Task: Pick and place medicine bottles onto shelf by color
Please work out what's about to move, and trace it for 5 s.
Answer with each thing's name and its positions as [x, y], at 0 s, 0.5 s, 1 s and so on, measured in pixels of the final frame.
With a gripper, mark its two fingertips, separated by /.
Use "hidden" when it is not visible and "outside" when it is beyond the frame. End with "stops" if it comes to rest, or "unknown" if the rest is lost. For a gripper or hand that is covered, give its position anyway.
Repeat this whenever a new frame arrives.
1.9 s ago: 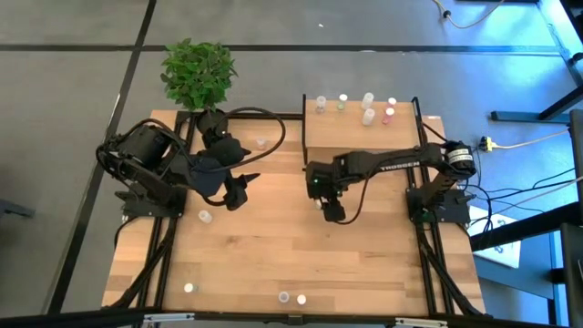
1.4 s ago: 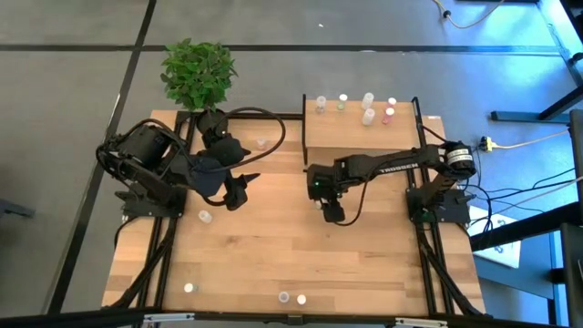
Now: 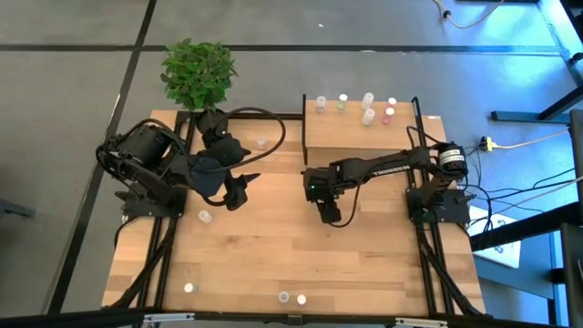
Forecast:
robot's left gripper: [251, 154]/[259, 174] [251, 154]/[259, 174] [251, 155]/[259, 175] [251, 154]/[260, 174] [251, 141]/[262, 160] stops
robot's right gripper: [319, 207]/[318, 197] [319, 208]/[318, 200] [319, 205]/[319, 198] [323, 183]/[325, 176] [341, 136]/[346, 129] [341, 124]/[346, 118] [345, 116]/[350, 111] [342, 119]/[347, 114] stops

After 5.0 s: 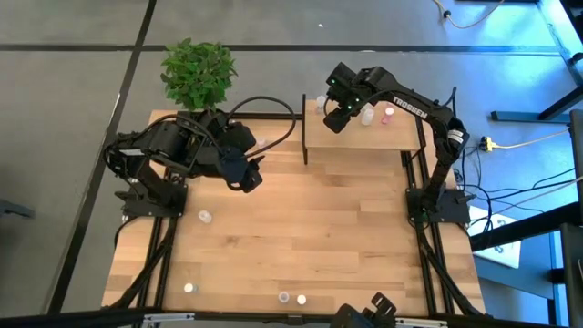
robot's left gripper: [252, 138]/[264, 156] [253, 138]/[264, 156] [253, 138]/[264, 156] [252, 138]/[264, 156] [253, 141]/[264, 159] [254, 151]/[264, 169] [253, 145]/[265, 160] [247, 138]/[261, 146] [255, 132]/[268, 140] stops
robot's right gripper: [339, 119]/[344, 114] [338, 120]/[344, 114] [337, 121]/[346, 112] [339, 114]/[348, 105] [334, 110]/[342, 99] [324, 140]/[326, 124] [337, 160]/[337, 142] [344, 163]/[344, 145] [344, 145]/[347, 127] [337, 143]/[342, 125] [333, 139]/[339, 121]

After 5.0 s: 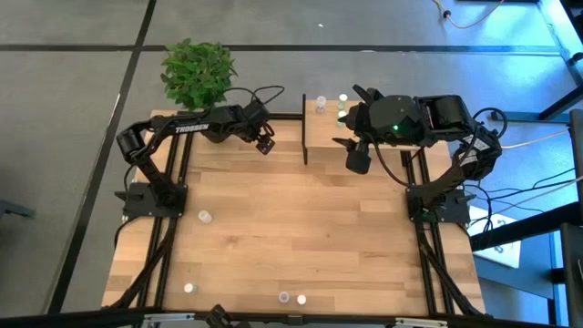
clear bottle with pinkish contents: hidden hidden hidden hidden hidden hidden hidden [264, 138] [271, 131] [283, 121] [296, 119]
robot's left gripper: [257, 134]/[267, 142] [257, 133]/[267, 142] [256, 134]/[266, 142] [257, 137]/[267, 145] [258, 138]/[267, 146] [259, 138]/[266, 146] [260, 140]/[264, 145] [260, 137]/[265, 143] [264, 129]/[269, 135] [278, 113]/[282, 120] [308, 123]/[311, 132]
robot's right gripper: [333, 139]/[339, 121] [334, 130]/[341, 113] [334, 129]/[341, 113] [334, 129]/[341, 113] [334, 129]/[341, 113] [334, 129]/[341, 113] [333, 130]/[340, 114] [335, 132]/[343, 116] [337, 133]/[344, 117] [349, 133]/[356, 117] [353, 133]/[360, 116]

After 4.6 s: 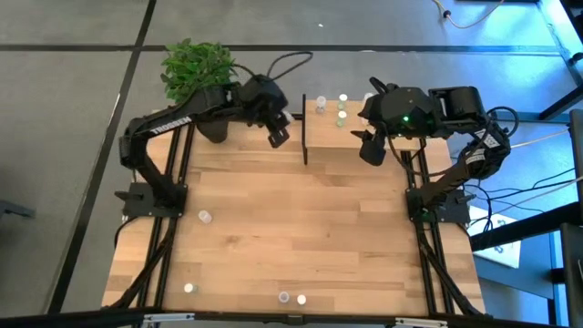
clear bottle with pinkish contents: [286, 118] [299, 119] [312, 120] [319, 132] [320, 141] [321, 126] [320, 121] stops
robot's left gripper: [284, 115]/[288, 123] [312, 124]/[315, 133] [320, 123]/[323, 131] [320, 123]/[322, 131] [321, 147]/[321, 156] [318, 119]/[320, 127] stops
robot's right gripper: [351, 133]/[358, 116] [353, 133]/[360, 116] [353, 133]/[360, 117] [353, 133]/[360, 117] [359, 136]/[364, 119] [361, 136]/[367, 119] [361, 136]/[367, 119] [363, 124]/[372, 108] stops

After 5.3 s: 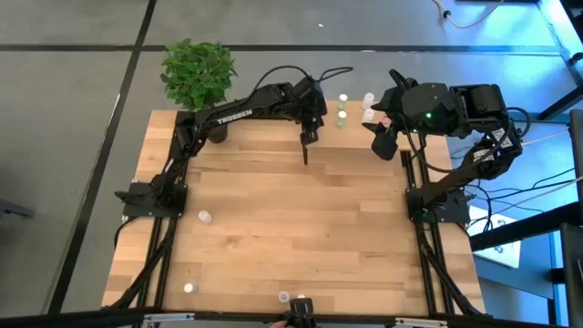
robot's left gripper: [318, 118]/[319, 126] [317, 117]/[319, 126] [319, 114]/[320, 125] [318, 110]/[320, 121] [311, 113]/[314, 124] [272, 131]/[278, 142] [258, 167]/[266, 177] [240, 198]/[247, 209] [217, 208]/[225, 218] [212, 209]/[218, 221] [211, 215]/[217, 227]
robot's right gripper: [363, 125]/[371, 108] [363, 125]/[371, 109] [363, 125]/[371, 109] [363, 125]/[371, 108] [362, 124]/[371, 108] [361, 126]/[370, 110] [361, 126]/[370, 110] [357, 168]/[353, 149] [351, 232]/[340, 215] [330, 262]/[326, 245] [331, 280]/[326, 261]

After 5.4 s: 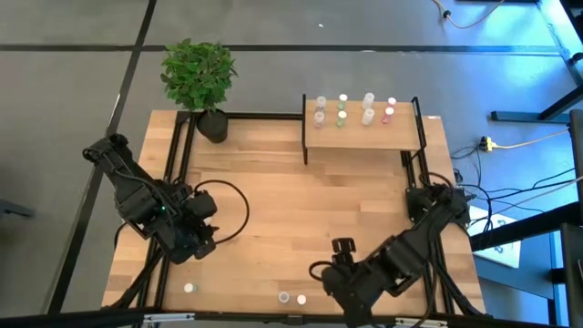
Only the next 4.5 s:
robot's left gripper: [213, 216]/[219, 228] [215, 217]/[218, 230] [216, 222]/[218, 236] [221, 228]/[222, 243] [229, 237]/[226, 252] [228, 238]/[225, 254] stops
robot's right gripper: [333, 294]/[329, 274] [319, 299]/[316, 280] [304, 308]/[300, 290] [301, 310]/[298, 292] [300, 312]/[299, 294] [300, 308]/[299, 291] stops

